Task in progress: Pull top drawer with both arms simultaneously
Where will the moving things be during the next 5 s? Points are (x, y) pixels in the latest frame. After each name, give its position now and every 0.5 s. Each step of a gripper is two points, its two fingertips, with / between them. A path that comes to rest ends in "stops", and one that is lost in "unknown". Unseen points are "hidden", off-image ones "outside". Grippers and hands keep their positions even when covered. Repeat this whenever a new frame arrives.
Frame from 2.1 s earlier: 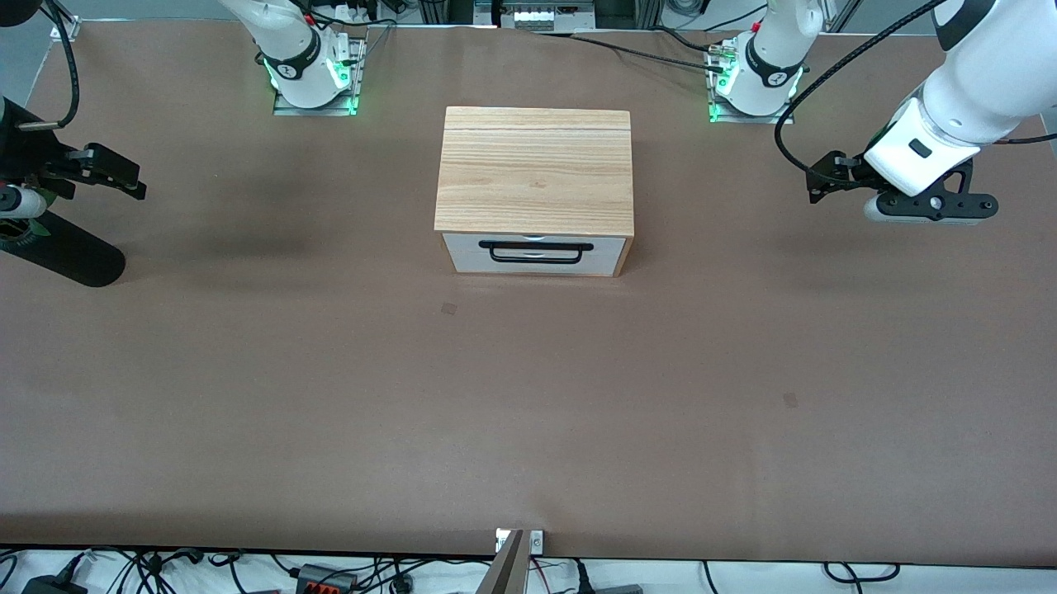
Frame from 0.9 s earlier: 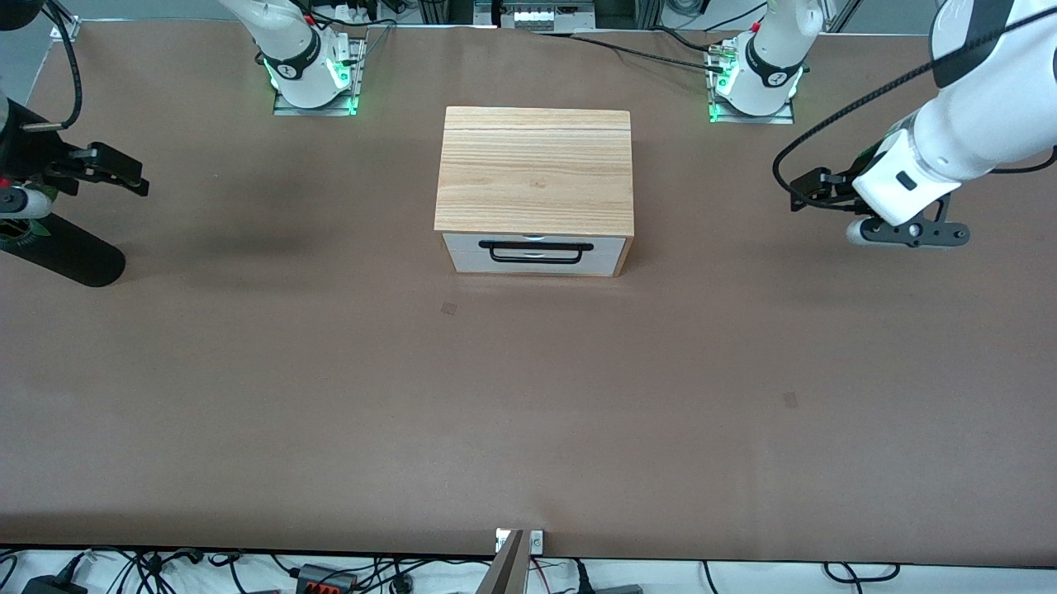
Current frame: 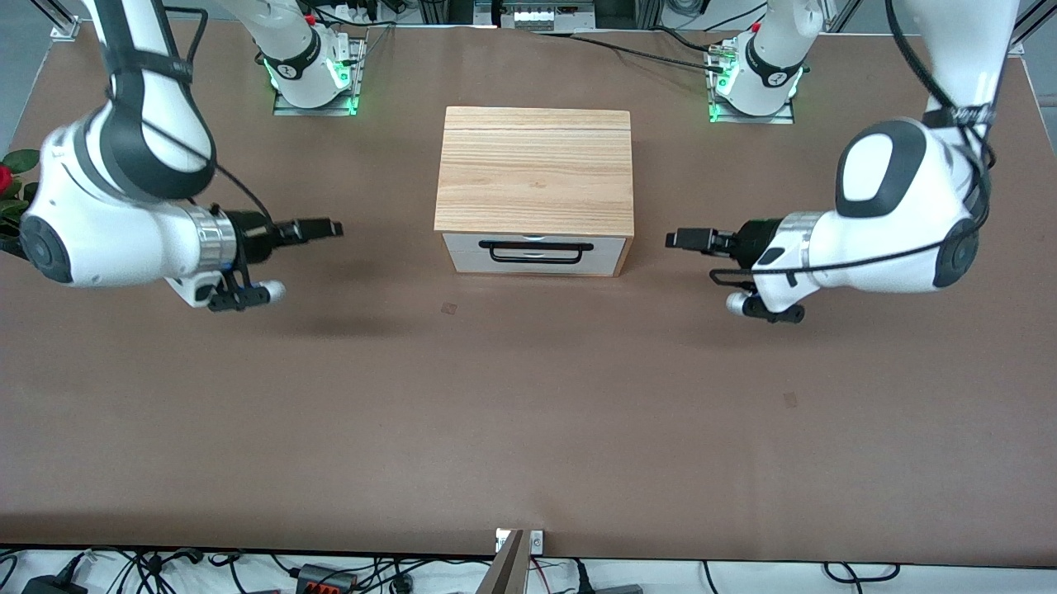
white-fronted wooden drawer with black handle: (535, 188) (535, 188) (535, 188) (535, 188) (535, 188) (535, 188) (535, 188) (535, 188) (535, 189) (535, 200) (535, 218)
robot's left gripper: (668, 241)/(707, 249) (619, 262)/(643, 277) (595, 267)/(607, 287) (580, 264)/(585, 279) (567, 254)/(569, 263) (562, 251)/(563, 255) (561, 252)/(562, 255) (560, 252)/(560, 254) (560, 253)/(560, 254) (561, 265)/(562, 267) (561, 283)/(561, 285)
robot's right gripper: (299, 238)/(338, 229) (389, 261)/(410, 252) (447, 271)/(450, 255) (491, 275)/(489, 256) (504, 262)/(503, 253) (507, 254)/(507, 250) (507, 254)/(507, 251) (507, 254)/(507, 251) (507, 255)/(507, 252) (508, 269)/(508, 265) (507, 288)/(507, 284)

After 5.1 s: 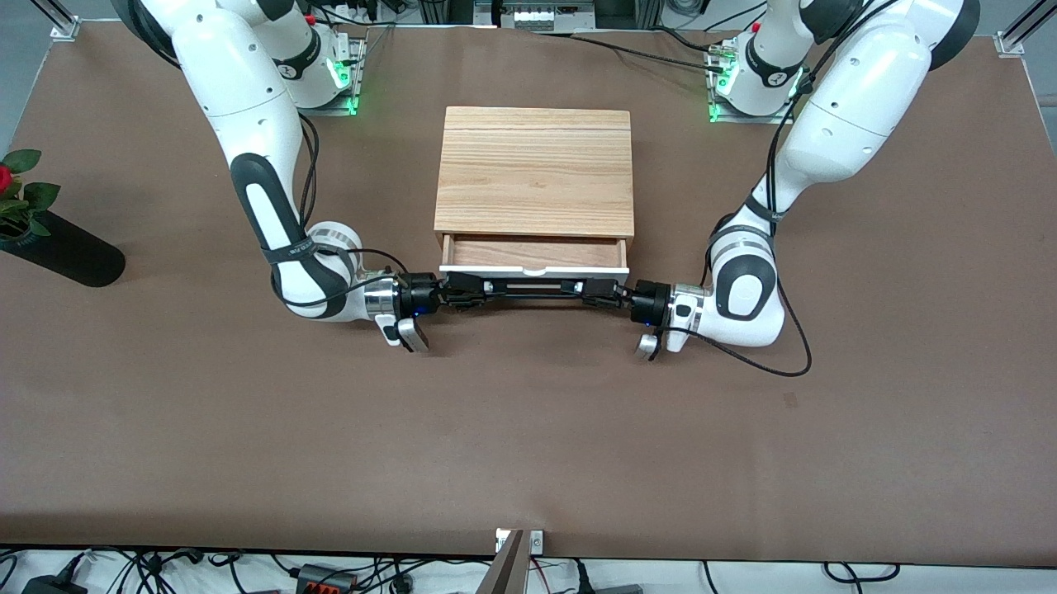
robot's left gripper: (561, 287)/(561, 288) (561, 296)/(562, 298) (570, 303)/(572, 312) (579, 311)/(583, 325) (613, 332)/(624, 351) (657, 317)/(682, 339) (701, 294)/(745, 318) (759, 280)/(814, 299) (806, 241)/(871, 247) (800, 206)/(864, 211) (805, 194)/(869, 199)
robot's right gripper: (507, 292)/(507, 288) (507, 302)/(507, 298) (482, 329)/(481, 320) (473, 341)/(475, 323) (422, 340)/(438, 319) (291, 321)/(323, 300) (151, 241)/(203, 227) (59, 204)/(124, 195) (52, 198)/(115, 202) (61, 184)/(122, 191) (65, 190)/(125, 197)

